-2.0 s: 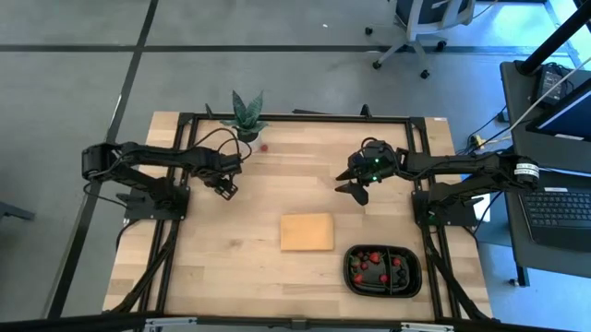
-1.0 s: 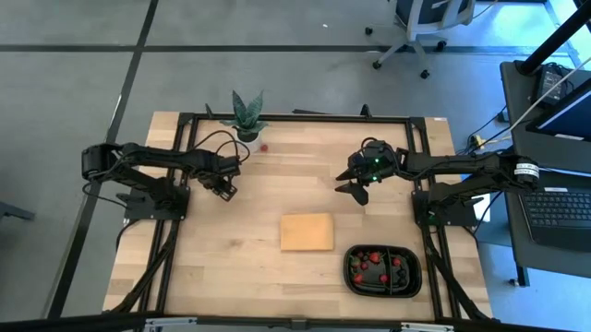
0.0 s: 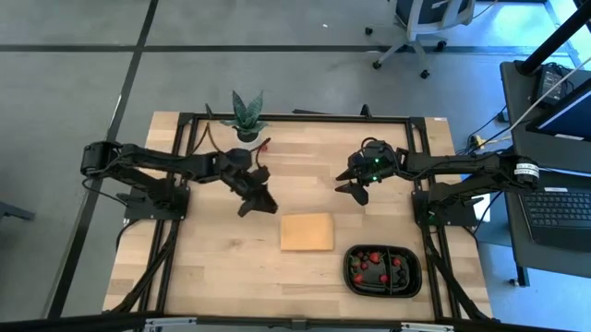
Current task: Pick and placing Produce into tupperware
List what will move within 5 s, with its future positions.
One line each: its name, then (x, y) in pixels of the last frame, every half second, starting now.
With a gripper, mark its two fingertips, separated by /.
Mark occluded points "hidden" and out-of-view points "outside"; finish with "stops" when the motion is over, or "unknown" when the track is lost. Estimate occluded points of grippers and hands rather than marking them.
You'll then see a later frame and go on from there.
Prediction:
dark cherry: (273, 209) (292, 218) (321, 234) (351, 251) (354, 258) stops
robot's left gripper: (277, 207)/(276, 212) (295, 211)/(294, 218) (336, 234)/(334, 242) (359, 247)/(357, 255) (359, 255)/(356, 262) (358, 257)/(355, 264) (358, 257)/(355, 264) (358, 257)/(355, 264) (359, 254)/(354, 266) (342, 231)/(338, 244) (302, 169)/(303, 182)

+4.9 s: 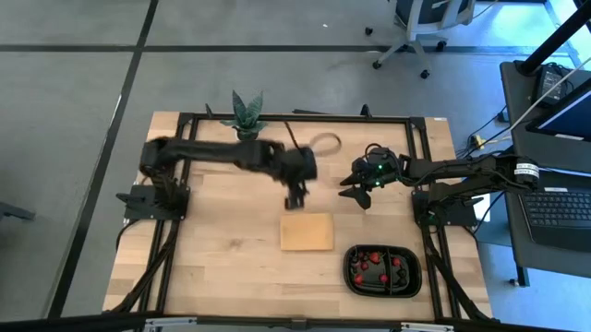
robot's left gripper: (310, 180)/(310, 194) (283, 150)/(283, 163) (286, 148)/(283, 161) (285, 143)/(282, 155) (282, 146)/(276, 156) (270, 142)/(264, 151) (270, 143)/(264, 152) (266, 145)/(261, 154) (265, 147)/(261, 153) (267, 148)/(264, 153) (289, 147)/(287, 153)

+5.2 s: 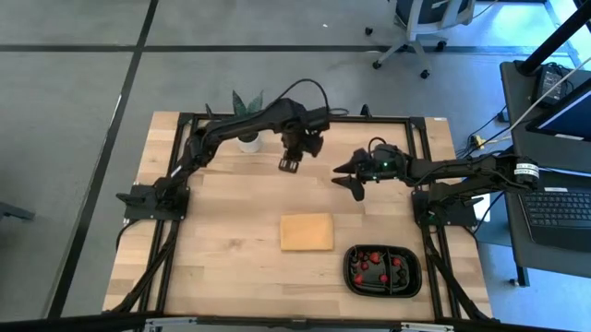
robot's left gripper: (299, 153)/(297, 159) (315, 165)/(312, 171) (324, 154)/(322, 161) (330, 165)/(327, 171) (333, 160)/(330, 166) (336, 162)/(334, 168) (330, 162)/(328, 170) (299, 149)/(298, 158) (260, 148)/(262, 156) (241, 152)/(244, 159) (234, 156)/(237, 162)
robot's right gripper: (332, 181)/(334, 172) (329, 176)/(329, 166) (329, 186)/(327, 175) (329, 168)/(329, 158) (329, 168)/(329, 158) (329, 165)/(329, 160) (328, 167)/(329, 162) (329, 174)/(329, 170) (334, 191)/(334, 186) (350, 207)/(351, 202) (370, 236)/(372, 232)

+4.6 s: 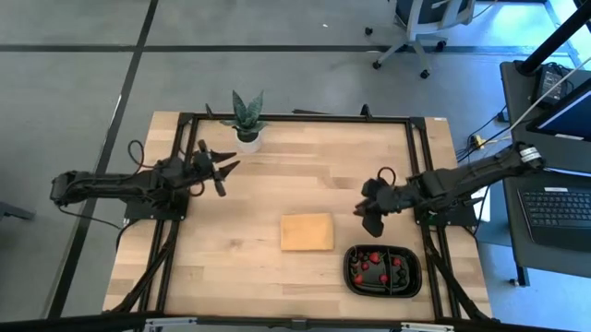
robot's left gripper: (237, 153)/(241, 160) (234, 156)/(237, 162) (234, 156)/(237, 163) (234, 156)/(237, 163) (234, 156)/(237, 163) (234, 156)/(237, 163) (233, 155)/(236, 161) (228, 147)/(232, 153) (229, 150)/(233, 157) (218, 144)/(222, 150) (219, 145)/(223, 151)
robot's right gripper: (353, 212)/(354, 207) (377, 243)/(380, 240) (400, 268)/(404, 266) (399, 270)/(404, 267) (398, 270)/(405, 267) (396, 267)/(402, 263) (369, 225)/(373, 219) (353, 179)/(356, 172) (369, 170)/(371, 163) (383, 168)/(385, 161) (378, 162)/(381, 156)

